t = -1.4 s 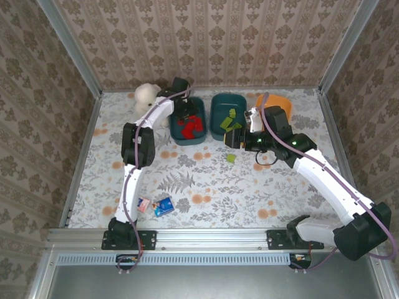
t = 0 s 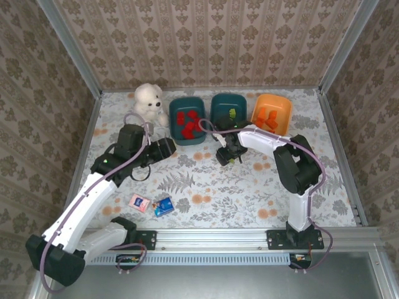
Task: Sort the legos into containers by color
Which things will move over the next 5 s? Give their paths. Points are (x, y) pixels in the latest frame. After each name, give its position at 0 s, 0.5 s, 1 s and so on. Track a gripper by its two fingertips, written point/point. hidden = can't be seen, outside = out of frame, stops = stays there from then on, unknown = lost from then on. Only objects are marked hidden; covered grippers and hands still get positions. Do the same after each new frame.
green square lego brick: (231, 158) hidden hidden (228, 109) (221, 114) (217, 118) stops
robot's left gripper: (161, 151)/(174, 146) (160, 154)/(172, 149) (170, 151)/(183, 146) (171, 145)/(183, 140) (168, 146)/(180, 141) (162, 145)/(175, 139) (127, 159)/(147, 146) (108, 161)/(131, 157) (114, 144)/(135, 141) stops
robot's right gripper: (224, 161)/(236, 153) (228, 158)/(231, 155) (221, 110)/(225, 109) (225, 105)/(229, 105) (218, 109)/(224, 110) (216, 104)/(227, 105) (260, 110)/(284, 118) (279, 144)/(302, 149) (272, 138)/(294, 140) (270, 136)/(292, 138) (270, 136)/(292, 138)

